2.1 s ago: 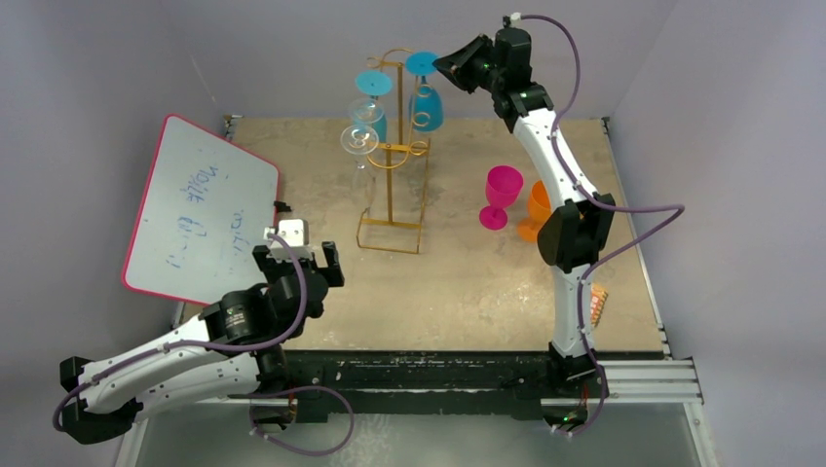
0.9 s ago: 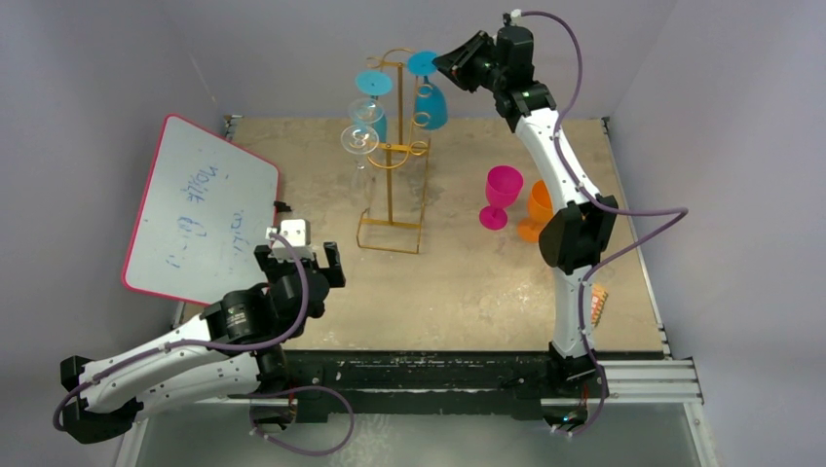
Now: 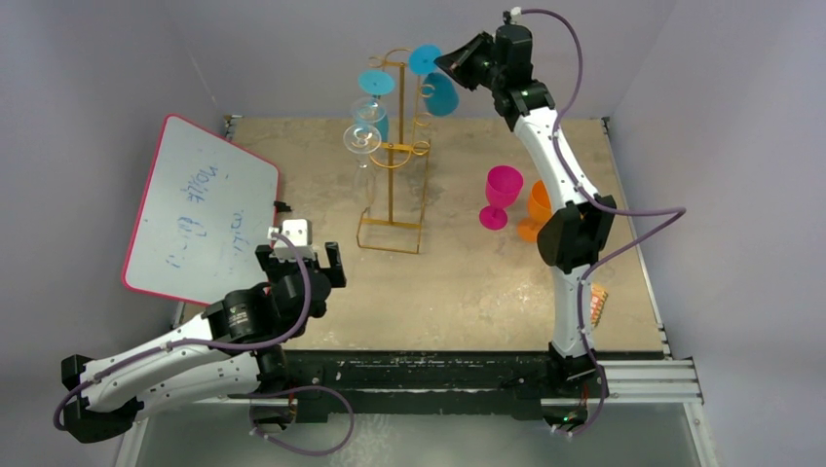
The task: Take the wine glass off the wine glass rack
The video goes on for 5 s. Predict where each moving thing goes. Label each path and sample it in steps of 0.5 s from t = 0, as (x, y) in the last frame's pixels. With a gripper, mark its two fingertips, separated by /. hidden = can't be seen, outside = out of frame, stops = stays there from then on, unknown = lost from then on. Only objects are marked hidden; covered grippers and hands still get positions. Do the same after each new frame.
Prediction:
blue plastic wine glass: (436, 84) (447, 75) (467, 87) (500, 121) (498, 180) (467, 241) (457, 272) (454, 282) stops
robot's left gripper: (294, 253)/(337, 252) (294, 254)/(339, 253) (291, 254)/(336, 253) (287, 253)/(323, 246) (316, 252)/(357, 247) (338, 253)/(374, 250) (357, 267)/(386, 265) (415, 281)/(435, 285) (437, 286)/(443, 288) (446, 296)/(448, 297) (446, 294)/(450, 295)
robot's right gripper: (438, 61)/(438, 61) (447, 56)/(447, 56) (464, 63)/(464, 63) (505, 107)/(505, 107) (506, 182)/(506, 182) (479, 240)/(479, 240) (471, 269)/(471, 269) (468, 276)/(468, 276) stops

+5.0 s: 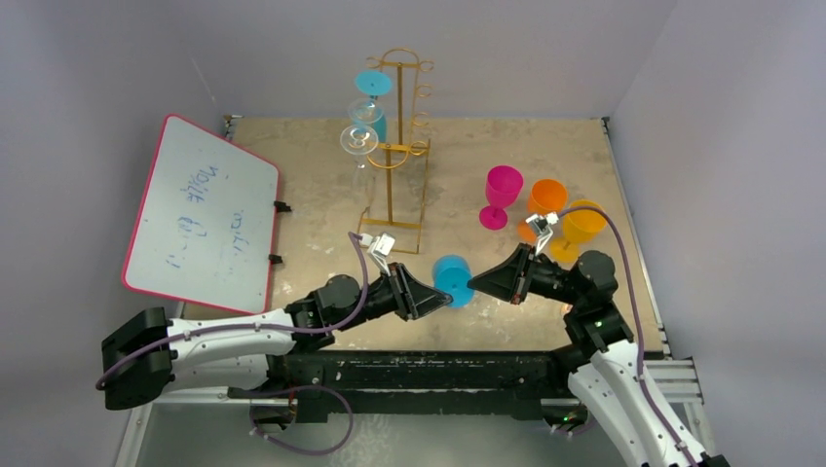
blue plastic wine glass: (453, 281) (448, 281) (429, 279) (422, 270) (437, 296) (435, 300) (434, 299) (435, 298) (435, 298) (435, 297) (438, 288)
robot's left gripper: (446, 294)/(450, 295) (450, 295)/(451, 295) (431, 299)/(431, 300) (424, 307)/(425, 309) (420, 338)/(419, 339) (408, 340)/(407, 342) (406, 338)/(406, 340) (405, 338)/(404, 340) (404, 337)/(404, 339) (403, 333)/(401, 340) (399, 311)/(396, 346)
robot's right gripper: (468, 281)/(468, 281) (468, 284)/(468, 282) (471, 277)/(476, 274) (476, 258)/(493, 257) (455, 260)/(469, 255) (450, 260)/(460, 252) (433, 275)/(435, 272) stops

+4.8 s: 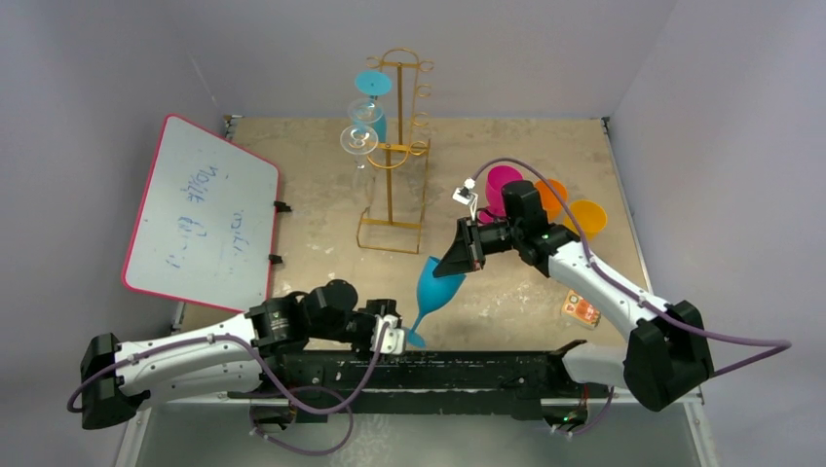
blue plastic wine glass: (436, 293) (441, 280) (467, 251) (481, 236) (469, 215) (461, 198) (464, 193) stops
robot's left gripper: (402, 320)/(397, 349) (386, 285)/(394, 322) (334, 243)/(369, 263) (291, 238)/(334, 241) (287, 239)/(331, 241) stops
robot's right gripper: (434, 273)/(434, 273) (439, 261)/(439, 261) (469, 234)/(469, 234) (475, 222)/(475, 222) (461, 201)/(461, 201) (445, 186)/(445, 186) (446, 183)/(447, 183) (450, 179)/(450, 179) (454, 177)/(454, 177) (453, 179)/(454, 179) (448, 174)/(461, 170)

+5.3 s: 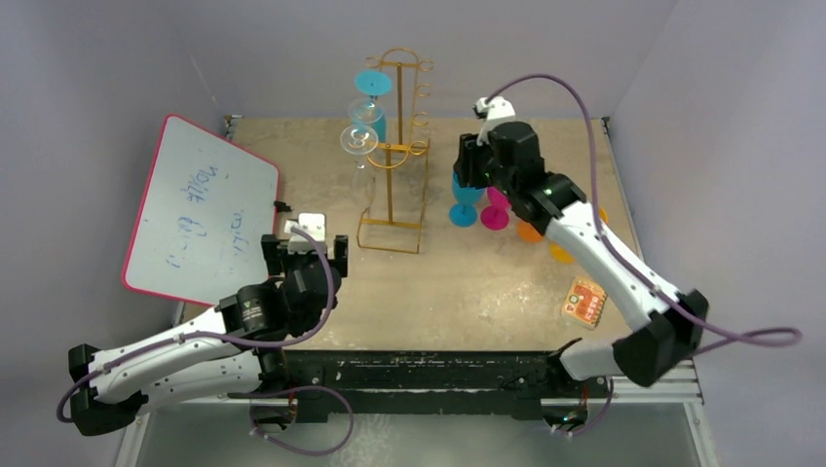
clear champagne flute: (361, 163) (361, 163) (361, 163) (361, 163) (361, 163) (361, 163) (361, 163) (343, 155) (353, 158) (352, 154) (351, 150)
robot's left gripper: (287, 238)/(334, 239) (286, 236)/(331, 228) (238, 198)/(277, 173) (292, 164)/(319, 144) (314, 144)/(333, 125) (332, 144)/(349, 130) (345, 142)/(353, 137) (346, 130)/(348, 129) (348, 133)/(352, 132) stops
robot's right gripper: (456, 165)/(474, 161) (477, 217)/(496, 216) (486, 232)/(504, 234) (487, 233)/(506, 235) (485, 233)/(504, 235) (484, 234)/(503, 240) (493, 234)/(509, 241) (491, 234)/(507, 241) (492, 233)/(509, 241) (493, 233)/(510, 241) (499, 233)/(516, 242)

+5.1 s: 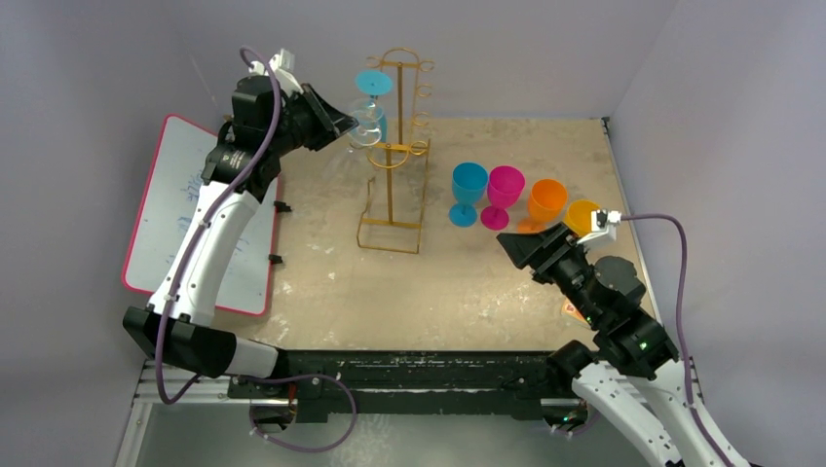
clear champagne flute: (351, 148) (328, 149) (304, 150) (318, 187) (341, 235) (368, 258) (392, 262) (395, 266) (401, 268) stops
robot's left gripper: (353, 122)/(355, 121) (341, 112)/(343, 111) (316, 117)/(318, 116) (294, 175)/(296, 174) (335, 226)/(336, 225) (380, 261)/(381, 261) (388, 253)/(390, 252) (390, 256)/(391, 256) (390, 266)/(397, 265) (408, 274)/(408, 274) (403, 280)/(404, 280)
robot's right gripper: (500, 234)/(516, 243) (504, 237)/(521, 247) (509, 238)/(526, 249) (510, 240)/(521, 247) (474, 238)/(487, 242) (436, 250)/(444, 254) (409, 278)/(414, 279) (406, 268)/(406, 268) (411, 265)/(411, 265) (416, 269)/(416, 269) (432, 257)/(440, 256)

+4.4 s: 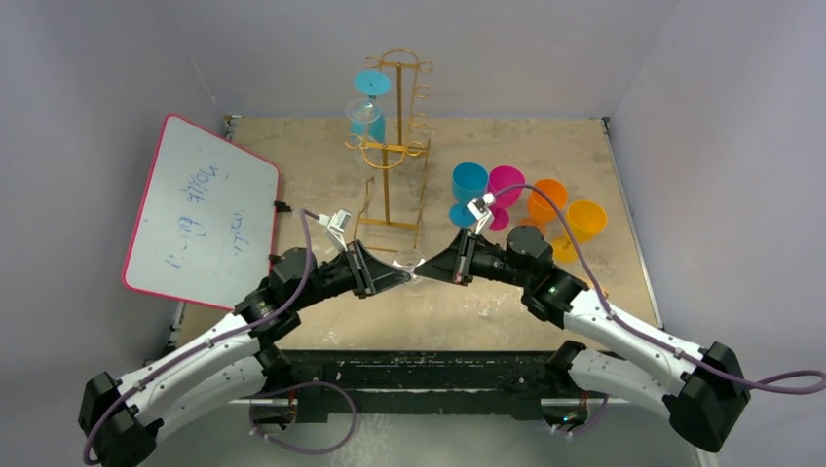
clear champagne flute: (407, 268) (407, 270) (390, 262) (417, 270) (426, 282) (422, 284) (421, 284) (419, 283) stops
robot's left gripper: (407, 276)/(408, 275) (406, 277)/(407, 277) (391, 282)/(392, 283) (404, 306)/(405, 308) (393, 328)/(392, 330) (386, 326)/(386, 328) (384, 321)/(383, 323) (380, 322)/(380, 324) (378, 313)/(374, 325) (379, 302)/(372, 332) (375, 298)/(367, 337)
robot's right gripper: (415, 270)/(415, 270) (424, 266)/(430, 266) (495, 229)/(511, 234) (452, 234)/(481, 231) (451, 225)/(470, 218) (437, 236)/(445, 234) (435, 246)/(437, 244) stops

